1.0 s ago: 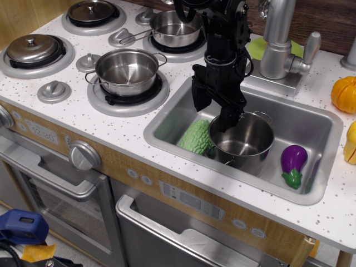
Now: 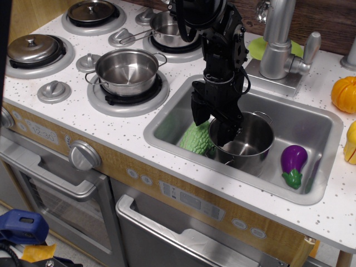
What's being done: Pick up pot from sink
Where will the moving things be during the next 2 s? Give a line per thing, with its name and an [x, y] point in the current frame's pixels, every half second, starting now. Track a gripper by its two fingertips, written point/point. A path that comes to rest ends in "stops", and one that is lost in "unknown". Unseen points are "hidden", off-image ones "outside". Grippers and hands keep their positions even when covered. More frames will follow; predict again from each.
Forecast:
tall steel pot: [241, 143] [241, 143] [238, 147] [231, 135] [226, 127]
green bumpy gourd: [196, 139] [196, 139] [194, 140] [189, 138] [185, 137]
black robot gripper: [199, 125]/[221, 146] [201, 130]/[216, 142] [206, 133]/[211, 137] [202, 116]/[207, 120] [199, 106]/[204, 110]

